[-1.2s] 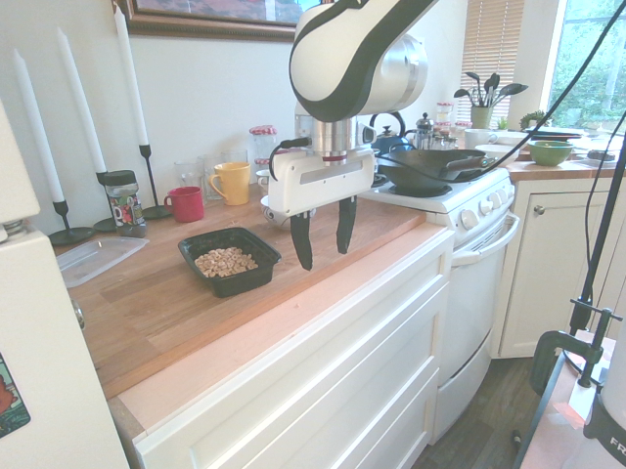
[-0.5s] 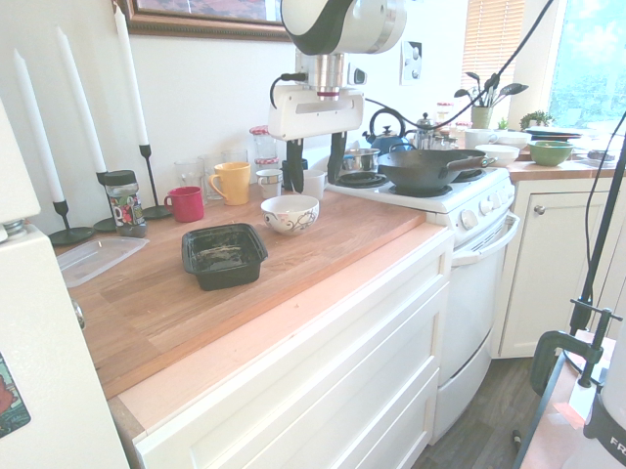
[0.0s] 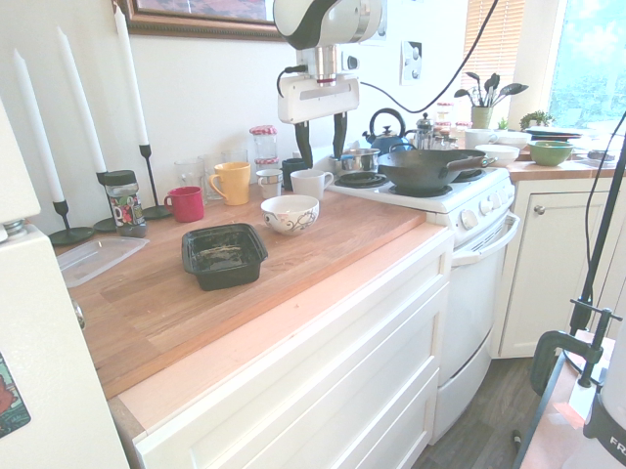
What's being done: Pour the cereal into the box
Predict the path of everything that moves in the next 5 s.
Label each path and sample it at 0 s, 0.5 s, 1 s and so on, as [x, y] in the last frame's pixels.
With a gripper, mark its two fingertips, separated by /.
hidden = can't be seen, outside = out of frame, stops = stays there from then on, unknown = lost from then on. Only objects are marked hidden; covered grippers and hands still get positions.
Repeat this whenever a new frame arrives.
white patterned bowl: [291, 214] [291, 214] [291, 214] [291, 214] [290, 214] [289, 215] [288, 213] [288, 206] [270, 183] [243, 173] [231, 181]
cereal: hidden hidden hidden hidden hidden hidden [286, 218] [286, 213] [269, 191] [244, 182] [234, 193]
gripper: [338, 155]/[310, 164] [330, 175]/[304, 181] [326, 199]/[299, 202] [326, 216]/[300, 218] [316, 218]/[297, 219] [310, 216]/[302, 217] [309, 216]/[304, 216] [311, 205]/[308, 205] [299, 174]/[296, 175] [263, 159]/[260, 160] [250, 149]/[248, 152]

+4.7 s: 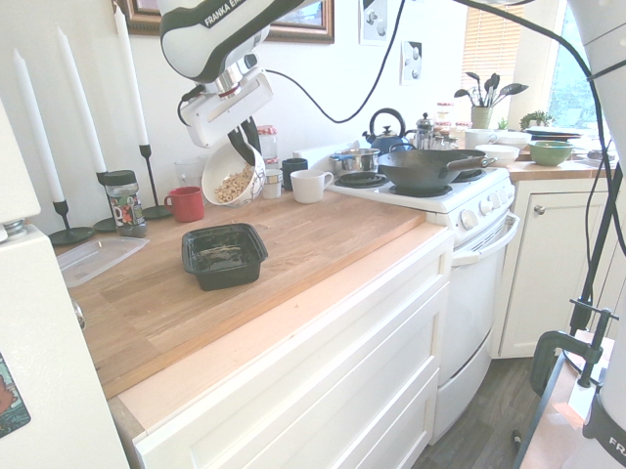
white patterned bowl: [233, 175] [230, 185] [226, 191] [222, 191] [218, 187] [217, 180] [231, 158] [254, 145] [287, 166] [294, 182] [300, 193]
cereal: [235, 186] [233, 198] [227, 226] [221, 250] stops
gripper: [256, 154]/[254, 157] [244, 152]/[242, 155] [231, 155]/[230, 158] [221, 156]/[221, 160] [210, 144]/[210, 149] [206, 146]/[207, 150] [220, 122]/[219, 127] [275, 121]/[272, 124] [321, 164]/[319, 164] [310, 190]/[307, 189] [320, 203]/[317, 201]

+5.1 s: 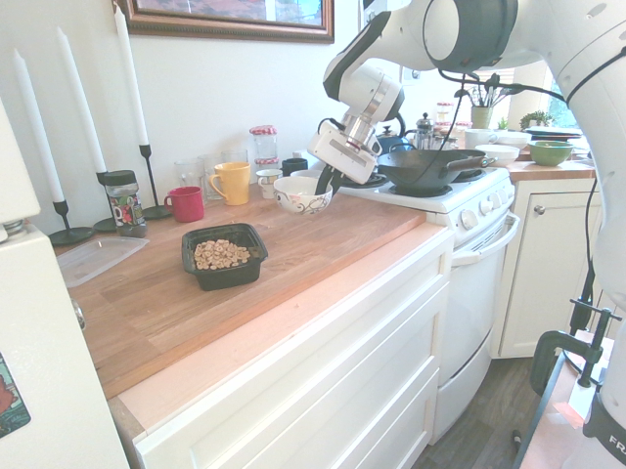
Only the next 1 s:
white patterned bowl: [302, 195] [303, 212] [304, 212]
gripper: [320, 205]/[318, 204] [322, 218]/[320, 217] [325, 217]/[321, 216]

